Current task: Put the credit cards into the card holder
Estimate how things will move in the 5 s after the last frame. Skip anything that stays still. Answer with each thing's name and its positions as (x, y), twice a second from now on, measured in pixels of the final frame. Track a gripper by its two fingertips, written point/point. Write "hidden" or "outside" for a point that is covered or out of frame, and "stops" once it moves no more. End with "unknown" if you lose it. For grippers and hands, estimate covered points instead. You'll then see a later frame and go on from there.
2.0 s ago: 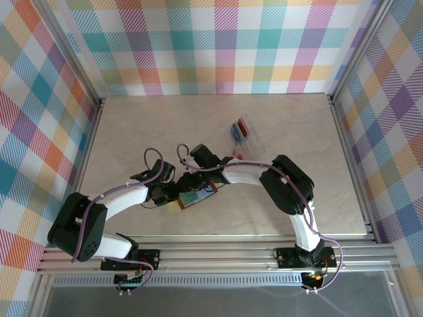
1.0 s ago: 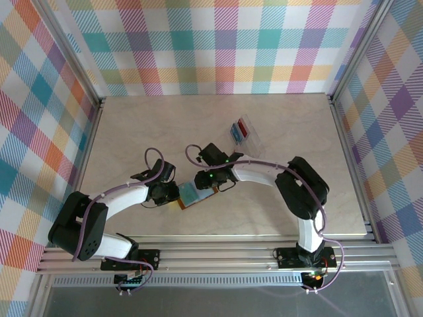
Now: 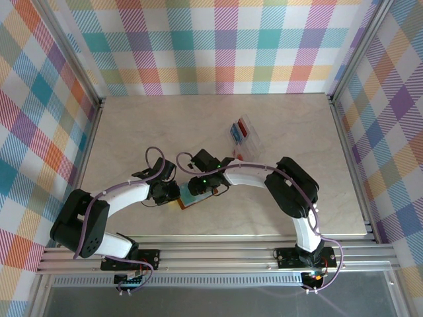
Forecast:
brown card holder: (196, 194) (196, 196) (196, 197) (197, 197) (200, 196) (202, 195) stops
robot's left gripper: (174, 198)/(177, 197) (174, 198)/(177, 197) (175, 198)/(177, 197) (175, 198)/(177, 197) (180, 197)/(182, 196) (183, 197)/(185, 196) (183, 197)/(185, 196) (185, 196)/(188, 195) (182, 193)/(186, 191) (164, 191)/(168, 187) (157, 190)/(162, 186)
robot's right gripper: (192, 191)/(199, 189) (191, 199)/(201, 196) (192, 203)/(202, 199) (198, 199)/(198, 199) (205, 197)/(207, 196) (207, 195)/(208, 194) (196, 196)/(201, 194) (192, 198)/(197, 195) (190, 198)/(196, 196) (183, 197)/(189, 195) (171, 189)/(177, 187)

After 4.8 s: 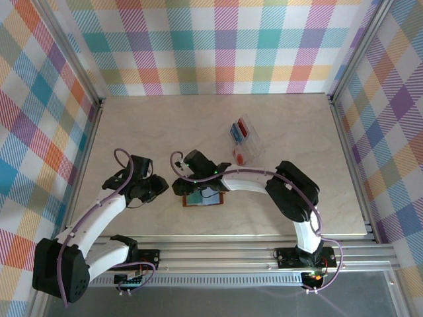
brown card holder: (203, 194) (203, 194) (203, 193) (203, 193) (202, 193) (199, 190) (194, 186) (192, 184) (191, 184) (193, 186) (194, 191)
teal credit card: (194, 194) (194, 194) (194, 193) (194, 193) (193, 193) (189, 188) (186, 181) (184, 179) (184, 179) (185, 182) (186, 188)
robot's left gripper: (160, 191)/(165, 187) (160, 191)/(166, 186) (175, 194)/(182, 190) (179, 196)/(185, 193) (180, 197)/(186, 194) (180, 195)/(185, 192) (172, 193)/(177, 190) (167, 187)/(171, 184) (175, 176)/(177, 174) (176, 181)/(178, 179) (177, 190)/(179, 188)
robot's right gripper: (174, 190)/(180, 188) (184, 187)/(195, 183) (210, 204)/(226, 200) (207, 203)/(222, 200) (200, 202)/(214, 199) (189, 199)/(202, 196) (180, 193)/(193, 190) (178, 191)/(192, 188) (179, 191)/(192, 188) (191, 200)/(206, 196) (192, 204)/(206, 201)

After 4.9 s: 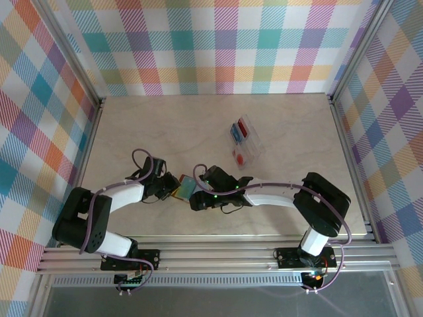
brown card holder: (194, 190) (194, 193) (194, 195) (195, 195) (195, 196) (195, 194) (195, 194) (194, 194) (195, 195) (196, 198) (196, 200)
robot's right gripper: (192, 205)/(207, 201) (190, 206)/(205, 203) (190, 209)/(205, 206) (185, 205)/(200, 202) (189, 203)/(205, 200) (196, 197)/(213, 193) (190, 191)/(207, 185) (190, 194)/(205, 188) (184, 195)/(199, 192) (187, 201)/(201, 200) (191, 205)/(206, 205)

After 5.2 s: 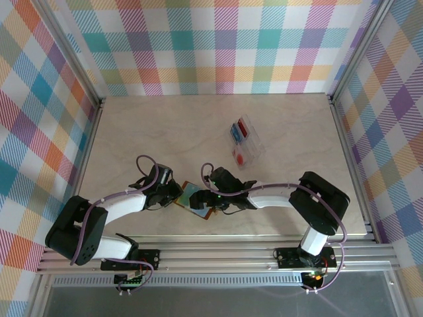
teal credit card: (188, 195) (188, 195) (189, 195) (190, 194) (193, 195) (190, 199) (184, 204) (183, 205) (184, 203) (188, 197) (186, 192)
robot's left gripper: (179, 195)/(180, 193) (179, 194)/(181, 193) (179, 194)/(181, 192) (180, 194)/(182, 193) (184, 195)/(186, 193) (181, 199)/(185, 197) (172, 205)/(179, 201) (172, 206)/(178, 202) (174, 204)/(179, 201) (180, 199)/(185, 196) (175, 195)/(182, 190)
robot's right gripper: (191, 206)/(206, 206) (190, 207)/(204, 210) (197, 201)/(206, 204) (208, 195)/(212, 196) (209, 192)/(210, 192) (196, 188)/(200, 189) (189, 189)/(196, 191) (188, 191)/(199, 192) (188, 200)/(199, 202) (186, 199)/(197, 201) (181, 194)/(193, 196)

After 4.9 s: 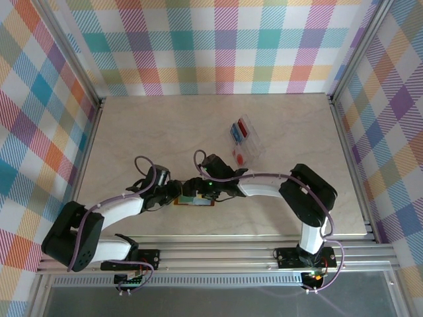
brown card holder: (195, 193) (194, 191) (191, 189) (185, 189) (184, 192) (184, 193) (188, 190) (191, 188) stops
teal credit card: (186, 192) (185, 190) (183, 189) (177, 189) (175, 192) (175, 193) (179, 190) (182, 189) stops
robot's left gripper: (177, 195)/(183, 190) (177, 194)/(183, 189) (172, 193)/(181, 184) (169, 193)/(177, 186) (165, 198)/(172, 191) (163, 200)/(168, 195) (164, 194)/(164, 194) (167, 190)/(168, 190) (171, 192)/(171, 191) (170, 191)/(171, 190) (170, 181)/(171, 180)
robot's right gripper: (183, 194)/(195, 196) (179, 191)/(192, 193) (178, 187)/(191, 191) (176, 188)/(188, 191) (173, 191)/(184, 194) (176, 187)/(187, 190) (178, 184)/(189, 188) (184, 186)/(194, 188) (180, 183)/(190, 184) (175, 186)/(186, 187) (173, 185)/(186, 187)

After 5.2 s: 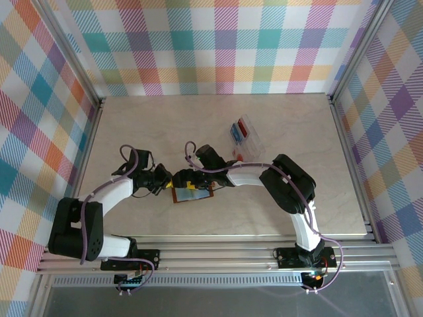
robot's right gripper: (172, 186)/(186, 187) (172, 186)/(186, 187) (172, 186)/(187, 187) (190, 166)/(206, 166) (228, 149)/(243, 149) (229, 149)/(243, 148) (228, 152)/(242, 151) (226, 153)/(240, 152) (227, 153)/(239, 153) (230, 149)/(240, 150) (232, 150)/(241, 151)

